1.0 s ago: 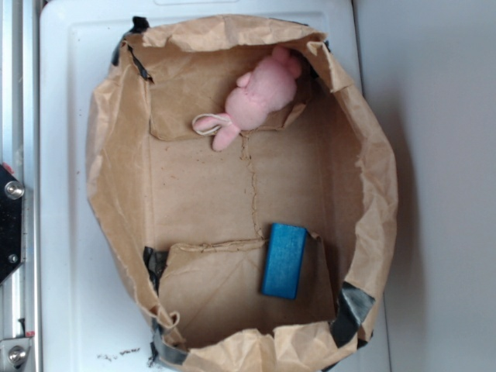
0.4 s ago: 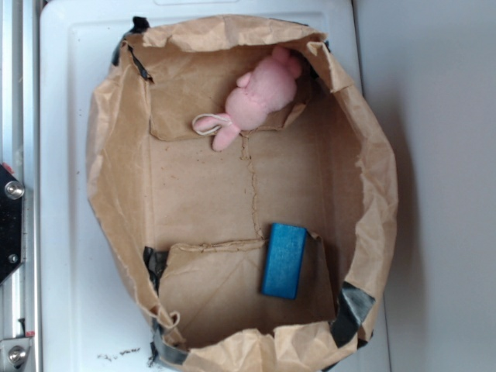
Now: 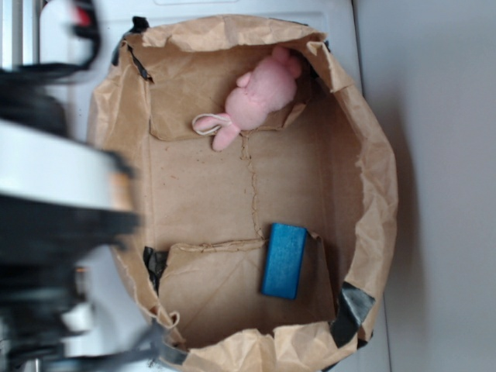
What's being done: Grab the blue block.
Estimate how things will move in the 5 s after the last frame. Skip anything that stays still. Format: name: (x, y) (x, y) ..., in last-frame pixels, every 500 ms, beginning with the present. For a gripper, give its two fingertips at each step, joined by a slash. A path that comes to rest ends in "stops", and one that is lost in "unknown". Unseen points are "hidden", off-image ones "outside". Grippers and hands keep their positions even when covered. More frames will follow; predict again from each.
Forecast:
black robot gripper: (77, 155)/(77, 232) (203, 152)/(203, 229) (256, 151)/(256, 229) (236, 158)/(258, 226) (238, 159)/(272, 221) (272, 149)/(304, 211) (283, 147)/(314, 209) (279, 149)/(310, 211) (267, 151)/(298, 213) (261, 164)/(295, 220) (260, 200)/(295, 252)

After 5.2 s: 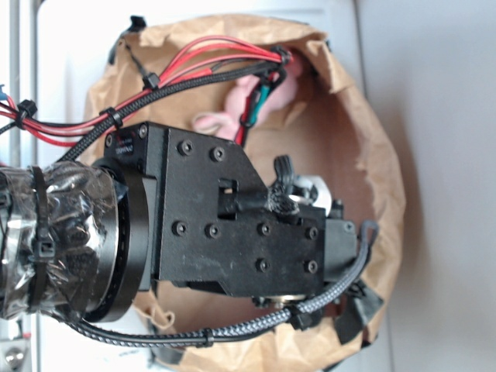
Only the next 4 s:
black robot gripper: (260, 217)/(295, 267) (266, 233)/(301, 281) (268, 238)/(303, 283) (268, 241)/(302, 282) (268, 246)/(299, 275) (267, 246)/(297, 275) (257, 251)/(286, 280) (244, 217)/(272, 245) (225, 178)/(253, 207)

